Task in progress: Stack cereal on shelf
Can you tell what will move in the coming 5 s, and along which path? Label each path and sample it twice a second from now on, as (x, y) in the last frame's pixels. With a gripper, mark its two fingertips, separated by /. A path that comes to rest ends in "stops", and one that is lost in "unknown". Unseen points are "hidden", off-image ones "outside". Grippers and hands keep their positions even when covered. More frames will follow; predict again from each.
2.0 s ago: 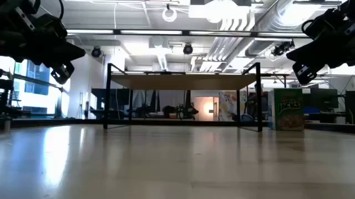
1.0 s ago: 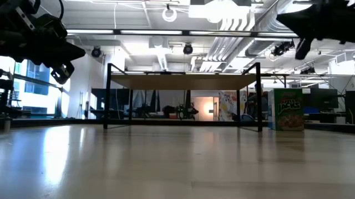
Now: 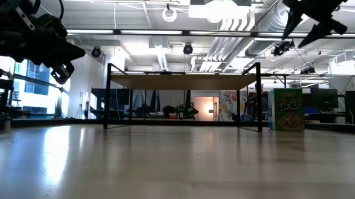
robot's right gripper: (281, 45)/(297, 51) (288, 75)/(296, 77) (289, 89)/(292, 88) (287, 90)/(290, 89) (291, 90)/(294, 89) (290, 90)/(292, 90) (290, 90)/(292, 89) (287, 90)/(289, 90) stops

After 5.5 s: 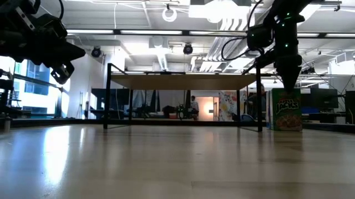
green Apple Jacks cereal box: (286, 109) (286, 109) (291, 109) (285, 83) (267, 58) (251, 38) (242, 44) (243, 48) (243, 50) (234, 54) (234, 54)
robot's right gripper: (289, 94)/(288, 94) (288, 96)/(288, 96) (294, 95)/(294, 96) (287, 66)/(287, 70) (271, 39)/(272, 41) (256, 28)/(258, 32) (249, 36)/(249, 39) (250, 39)/(250, 42) (249, 38)/(249, 42) (246, 39)/(246, 44) (251, 39)/(251, 44)

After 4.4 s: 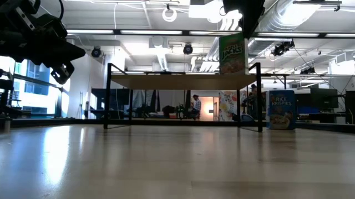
robot's right gripper: (246, 38)/(245, 44) (251, 39)/(250, 45) (255, 35)/(255, 39) (277, 46)/(279, 50) (246, 33)/(246, 34) (240, 50)/(240, 50) (242, 55)/(242, 55) (248, 60)/(248, 60) (251, 60)/(251, 60) (250, 53)/(250, 53) (265, 6)/(265, 6)

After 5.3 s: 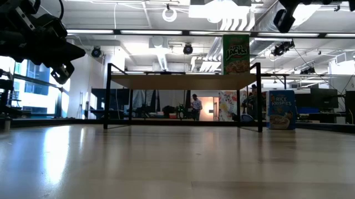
robot's left gripper: (84, 55)/(84, 55) (86, 49)/(86, 49) (97, 17)/(97, 16) (108, 13)/outside (83, 13)/outside (62, 20)/outside (57, 25)/outside (53, 17)/outside outside outside outside
robot's right gripper: outside outside (243, 7)/(243, 7) (243, 8)/(243, 8) (243, 9)/(243, 9) (244, 12)/(244, 12) (243, 9)/(243, 9) (243, 9)/(243, 9) (242, 12)/(242, 12) (243, 15)/(243, 15) (243, 15)/(243, 15)

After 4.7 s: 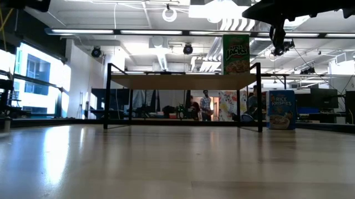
green Apple Jacks cereal box: hidden hidden hidden hidden hidden hidden (87, 23) (127, 33) (177, 45) (189, 50) (187, 53)
robot's left gripper: outside outside outside outside outside outside (62, 25)/(36, 13) (162, 4)/(159, 1) (181, 40)/(181, 39) (184, 46)/(185, 45) (183, 47)/(185, 46)

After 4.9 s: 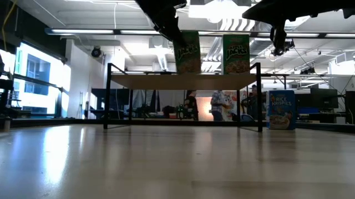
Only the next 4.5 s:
green Apple Jacks cereal box: (187, 53) (186, 55) (186, 56) (186, 56) (186, 56) (186, 56) (186, 56) (189, 56) (193, 57) (198, 57)
robot's left gripper: (183, 47)/(184, 46) (184, 42)/(186, 41) (183, 22)/(185, 19) outside (163, 18)/(163, 17) (165, 9)/(165, 9) (164, 14)/(164, 14) (171, 49)/(171, 49) (174, 61)/(175, 61) (186, 61)/(186, 61)
robot's right gripper: (243, 16)/(243, 16) (243, 16)/(243, 16) (243, 16)/(243, 16) (243, 17)/(243, 17) (243, 19)/(243, 19) (243, 20)/(243, 20) (245, 17)/(245, 17) (245, 19)/(245, 19) (243, 22)/(243, 22) (243, 23)/(243, 23)

